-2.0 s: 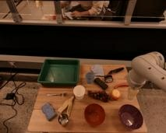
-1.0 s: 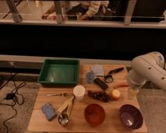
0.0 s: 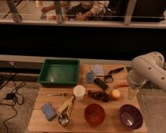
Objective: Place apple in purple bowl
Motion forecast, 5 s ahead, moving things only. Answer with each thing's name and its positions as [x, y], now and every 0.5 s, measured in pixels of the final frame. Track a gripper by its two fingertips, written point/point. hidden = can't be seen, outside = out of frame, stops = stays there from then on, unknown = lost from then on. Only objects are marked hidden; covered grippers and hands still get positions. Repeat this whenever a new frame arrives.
robot's right gripper: [130, 98]/[125, 79] [127, 97]/[123, 79] [125, 96]/[122, 78] [125, 96]/[121, 79] [121, 97]/[117, 80] [119, 97]/[115, 80] [118, 98]/[115, 82] [118, 100]/[115, 84] [119, 101]/[115, 86] [118, 101]/[114, 86] [117, 100]/[114, 86]

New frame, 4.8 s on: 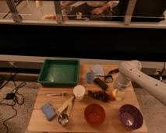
red-yellow apple: [116, 94] [116, 94] [116, 94] [116, 94] [116, 95] [116, 95] [115, 95] [116, 93] [119, 90] [124, 92] [128, 96]
robot's right gripper: [117, 100]/[114, 85] [117, 101]/[114, 86] [118, 101]/[115, 87] [119, 101]/[115, 87] [119, 101]/[115, 87] [118, 101]/[115, 89] [117, 97]/[116, 93] [117, 93]/[116, 92] [120, 89]/[120, 88] [125, 92]/[125, 91] [129, 95]/[129, 94]

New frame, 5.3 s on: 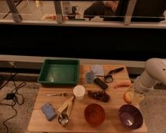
red-yellow apple: [129, 97] [131, 100] [133, 103] [133, 104] [134, 105] [136, 107] [136, 111] [132, 118] [130, 117] stops
robot's right gripper: [131, 97]/[130, 96] [134, 101]/[133, 99] [135, 103]/[134, 101] [134, 103]/[134, 102] [134, 103]/[134, 102] [137, 104]/[136, 103] [138, 109]/[138, 108] [134, 116]/[134, 115] [131, 116]/[131, 114] [133, 116]/[132, 115] [133, 117]/[132, 115]

